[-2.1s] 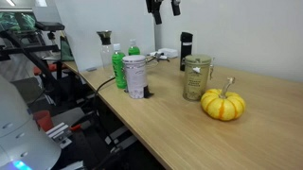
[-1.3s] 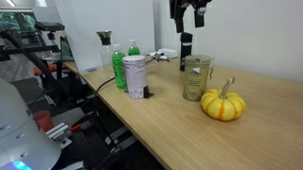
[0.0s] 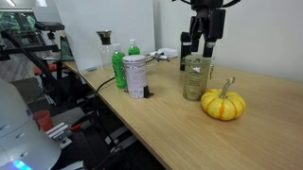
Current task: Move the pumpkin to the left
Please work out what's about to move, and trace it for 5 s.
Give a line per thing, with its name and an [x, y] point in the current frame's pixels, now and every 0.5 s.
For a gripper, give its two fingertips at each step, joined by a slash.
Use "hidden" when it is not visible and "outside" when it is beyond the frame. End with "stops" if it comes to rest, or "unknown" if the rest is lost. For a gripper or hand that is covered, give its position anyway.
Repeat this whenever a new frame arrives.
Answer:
gripper: [208, 57]/[195, 53] [225, 57]/[217, 51] [221, 80]/[220, 70] [224, 91]/[224, 81] [228, 94]/[227, 83] [227, 96]/[227, 86] [225, 97]/[226, 86] [224, 98]/[225, 89] [225, 97]/[226, 93] [226, 97]/[227, 93] [228, 98]/[229, 94]

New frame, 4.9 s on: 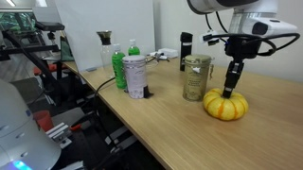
yellow striped pumpkin: [226, 104] [230, 107] [230, 107] [228, 107] [228, 105] [237, 85] [251, 53] [231, 34] [200, 42] [182, 60] [175, 72]
gripper: [227, 97]/[228, 94] [234, 101]/[235, 97] [230, 100]/[231, 98] [229, 99]/[230, 97] [229, 97]/[230, 95] [236, 76]/[237, 74] [248, 42]/[248, 41] [230, 21]/[230, 20] [197, 34]/[196, 33] [182, 55]/[181, 54] [175, 67]/[174, 66]

